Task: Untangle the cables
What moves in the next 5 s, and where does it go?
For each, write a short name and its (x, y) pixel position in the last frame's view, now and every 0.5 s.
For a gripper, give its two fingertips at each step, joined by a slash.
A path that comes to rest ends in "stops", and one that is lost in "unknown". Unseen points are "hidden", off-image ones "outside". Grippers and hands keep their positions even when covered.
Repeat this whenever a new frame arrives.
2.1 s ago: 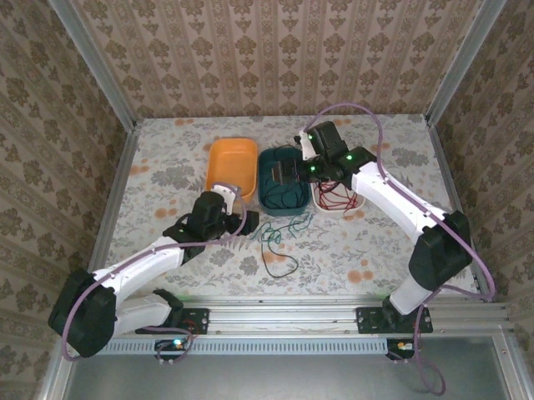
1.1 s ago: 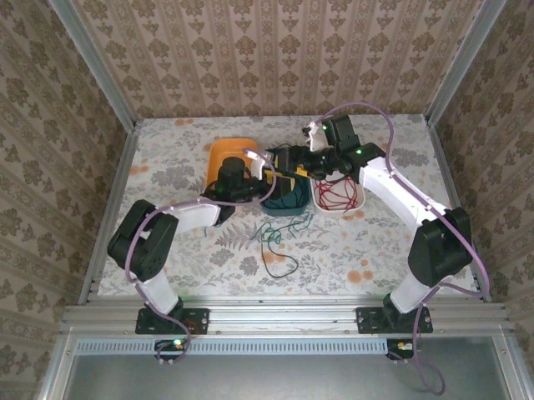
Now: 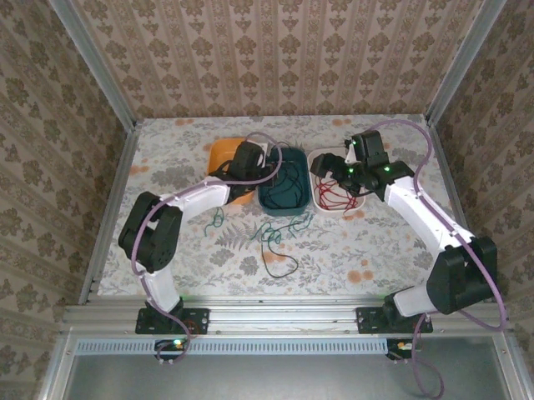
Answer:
black cable: (279, 252) (279, 252) (279, 252) (279, 252) (279, 252) (286, 257) (294, 253) (304, 235) (300, 180) (291, 164) (285, 173)
robot's left gripper: (273, 172)/(274, 172) (266, 174)/(289, 180) (248, 159)/(277, 164) (237, 208)/(264, 217) (231, 215)/(259, 223) (232, 216)/(260, 224) (245, 220)/(269, 229) (245, 227)/(265, 236) (238, 225)/(264, 235) (181, 197)/(212, 189) (187, 203)/(217, 196)
robot's right gripper: (314, 170)/(336, 182) (317, 173)/(339, 184) (310, 209)/(332, 213) (297, 269)/(317, 261) (287, 274)/(304, 263) (299, 268)/(305, 264) (310, 251)/(311, 251) (320, 218)/(321, 217) (327, 181)/(327, 181) (309, 169)/(309, 169) (300, 178)/(301, 178)

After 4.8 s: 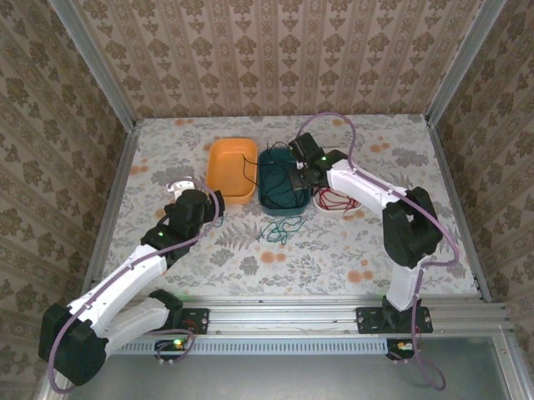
black cable: (285, 173) (285, 173) (285, 173) (285, 174) (284, 176) (284, 182) stops
robot's left gripper: (182, 203)/(213, 195) (190, 204)/(220, 197) (193, 203)/(223, 198) (198, 203)/(227, 199) (200, 197)/(229, 193) (202, 182)/(230, 176) (223, 161)/(249, 155) (233, 159)/(250, 154) (260, 150)/(260, 150) (287, 153)/(287, 153) (283, 167)/(283, 167)
robot's right gripper: (300, 180)/(301, 180) (302, 180)/(303, 180) (303, 190)/(303, 190) (309, 186)/(310, 186) (309, 180)/(310, 180) (304, 188)/(307, 187) (294, 169)/(311, 164) (310, 189)/(327, 186) (317, 186)/(335, 184) (319, 188)/(336, 186) (321, 191)/(339, 188)

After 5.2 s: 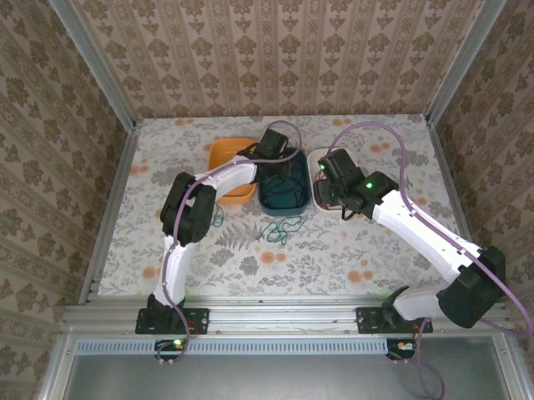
green cable: (215, 220) (215, 220) (215, 220) (215, 220) (215, 220) (215, 220) (215, 220) hidden hidden hidden (265, 207)
robot's left gripper: (283, 167)/(288, 167) (270, 163)/(290, 166) (256, 171)/(285, 174) (199, 184)/(227, 173) (198, 188)/(225, 176) (199, 189)/(226, 177) (201, 193)/(229, 182) (204, 219)/(225, 214) (217, 222)/(220, 221) (228, 219)/(228, 219) (263, 214)/(264, 214)
robot's right gripper: (321, 191)/(339, 188) (322, 192)/(339, 190) (319, 193)/(336, 191) (288, 172)/(304, 171) (284, 157)/(285, 157) (290, 192)/(291, 192) (284, 178)/(299, 177) (291, 166)/(308, 166) (298, 179)/(314, 179) (284, 194)/(299, 193) (271, 198)/(284, 195)

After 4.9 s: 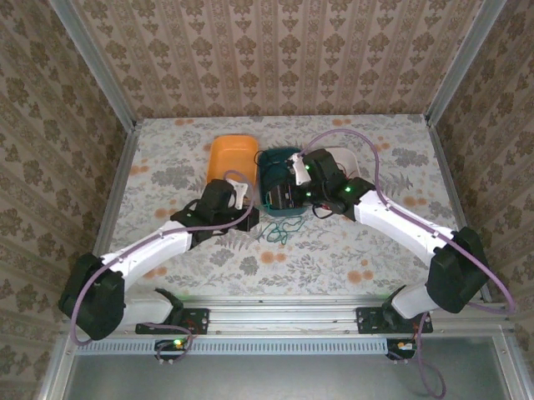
green cable: (264, 208) (272, 204) (282, 199) (280, 194) (255, 177) (230, 166) (231, 182) stops
robot's left gripper: (259, 215)/(259, 215) (272, 211)/(272, 211) (272, 210)/(272, 210) (276, 216)/(276, 216) (260, 195)/(260, 195) (225, 180)/(225, 180) (220, 175)/(234, 169) (253, 224)/(266, 230) (257, 235)/(262, 238) (261, 230)/(262, 230) (263, 235)/(263, 236)
robot's right gripper: (272, 198)/(285, 195) (278, 197)/(281, 197) (300, 189)/(301, 189) (297, 181)/(298, 182) (293, 171)/(307, 175) (299, 181)/(315, 184) (285, 211)/(300, 210) (288, 226)/(302, 223) (290, 224)/(305, 222) (287, 224)/(302, 222) (286, 224)/(300, 221)

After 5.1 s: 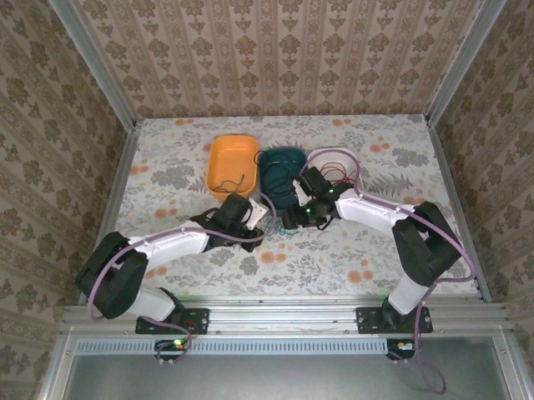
teal bin: (285, 182) (285, 182) (285, 182) (284, 172) stops
black cable: (279, 173) (279, 173) (279, 173) (279, 165) stops
black cable: (285, 185) (285, 185) (285, 185) (284, 176) stops
green cable: (271, 226) (270, 233) (270, 233) (265, 227) (252, 209) (258, 208) (263, 208) (271, 208) (259, 190) (243, 164) (231, 140)
green cable: (284, 227) (282, 232) (282, 233) (285, 226) (298, 232) stops
robot's left gripper: (262, 237)/(262, 237) (256, 242)/(256, 242) (256, 242)/(256, 243) (253, 240)/(253, 240) (235, 218)/(235, 219) (244, 218)/(245, 218) (253, 218)/(253, 218) (246, 213)/(246, 214) (233, 204)/(234, 204) (217, 173)/(217, 172) (216, 172)/(221, 168)
robot's right gripper: (286, 225)/(301, 223) (288, 227)/(302, 225) (286, 229)/(300, 226) (296, 225)/(297, 225) (312, 237)/(313, 237) (285, 212)/(298, 207) (270, 213)/(277, 210) (284, 206)/(285, 206) (300, 197)/(303, 197) (292, 191)/(306, 190) (296, 202)/(311, 201)

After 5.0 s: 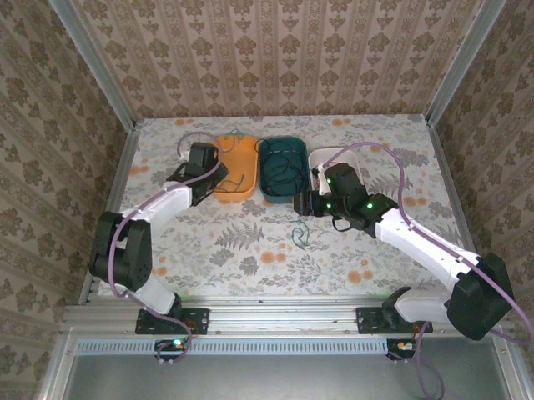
green cable: (231, 140) (233, 160) stops
green cable: (300, 235) (300, 235) (301, 236) (302, 235) (301, 231) (303, 228) (308, 228) (313, 228) (312, 225) (309, 222) (306, 219)
robot's left gripper: (216, 172)/(220, 168) (240, 172)/(258, 167) (270, 223)/(286, 231) (271, 225)/(286, 235) (277, 219)/(290, 228) (289, 220)/(290, 221) (280, 219)/(280, 219) (270, 199)/(270, 199) (291, 224)/(291, 224) (293, 225)/(293, 225) (290, 218)/(294, 221)
robot's right gripper: (296, 202)/(311, 201) (300, 217)/(315, 216) (306, 236)/(316, 235) (311, 235)/(311, 235) (308, 220)/(309, 220) (305, 217)/(305, 217) (323, 208)/(323, 209) (316, 202)/(323, 203) (324, 220)/(333, 221) (326, 230)/(327, 230) (320, 221)/(321, 221)

